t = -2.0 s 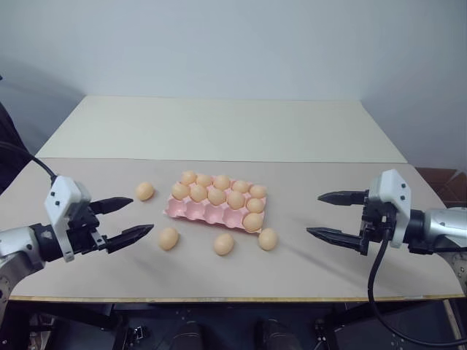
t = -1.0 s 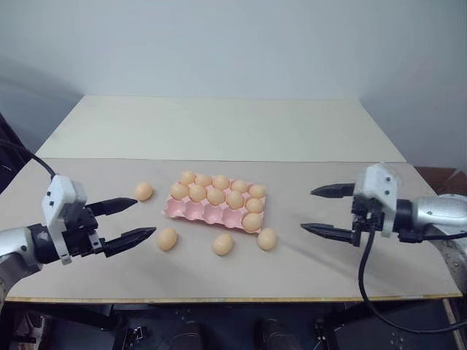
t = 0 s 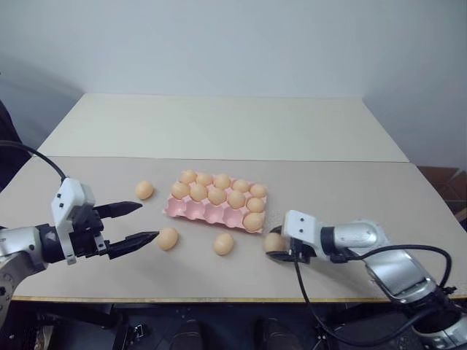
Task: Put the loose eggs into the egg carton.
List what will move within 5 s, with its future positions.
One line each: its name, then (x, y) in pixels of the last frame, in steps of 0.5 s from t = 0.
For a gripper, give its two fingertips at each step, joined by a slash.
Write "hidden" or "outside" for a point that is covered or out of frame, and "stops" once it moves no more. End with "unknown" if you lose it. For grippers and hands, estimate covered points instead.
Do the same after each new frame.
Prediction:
brown egg: (274, 244) (231, 212) (231, 215) (231, 215) (231, 215) (231, 215) (231, 215) hidden hidden (231, 215) (231, 215)
brown egg: (223, 244) (223, 244) (223, 244) (223, 244) (223, 244) (223, 244) (221, 245) (201, 221) (207, 211) (211, 211) (211, 211)
left gripper: (143, 205)/(160, 233) (142, 201)/(159, 228) (142, 203)/(160, 230) (136, 204)/(153, 231) (130, 205)/(146, 232) (131, 206)/(147, 234) (132, 206)/(148, 233) (133, 203)/(149, 232) (134, 203)/(150, 232) (134, 199)/(150, 228) (130, 200)/(144, 228)
right gripper: (269, 232)/(265, 254) (228, 201)/(221, 222) (231, 192)/(220, 223) (250, 200)/(244, 235) (270, 208)/(267, 246) (224, 224)/(228, 261) (213, 236)/(217, 257) (196, 212)/(195, 230) (198, 192)/(195, 226) (259, 182)/(252, 217) (305, 206)/(301, 241)

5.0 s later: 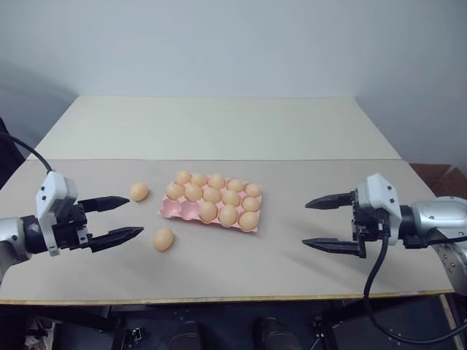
brown egg: (166, 239) (166, 239) (162, 236) (165, 222) (178, 216) (191, 210) stops
brown egg: (143, 191) (143, 191) (143, 191) (143, 191) (143, 191) (143, 191) (143, 191) (144, 191) (143, 187) (138, 176) (151, 187)
left gripper: (130, 200)/(144, 228) (152, 223)/(171, 243) (158, 227)/(175, 239) (143, 216)/(163, 228) (124, 209)/(146, 226) (106, 203)/(130, 224) (104, 199)/(130, 217) (118, 184)/(143, 193) (139, 180)/(158, 183) (136, 170)/(154, 176) (129, 183)/(149, 195)
right gripper: (305, 206)/(301, 241) (303, 205)/(299, 240) (300, 204)/(296, 240) (300, 202)/(294, 238) (300, 198)/(294, 235) (300, 195)/(293, 231) (298, 197)/(293, 232) (298, 196)/(292, 233) (298, 197)/(293, 234) (301, 198)/(294, 234) (303, 196)/(295, 231)

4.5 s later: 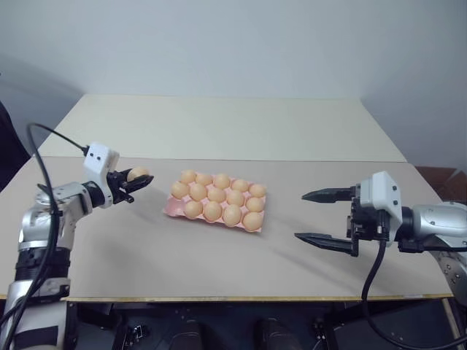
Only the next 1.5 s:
brown egg: (138, 176) (151, 187) (164, 197) (175, 205)
left gripper: (136, 170)/(154, 176) (129, 183)/(149, 195) (122, 196)/(143, 214) (115, 207)/(139, 230)

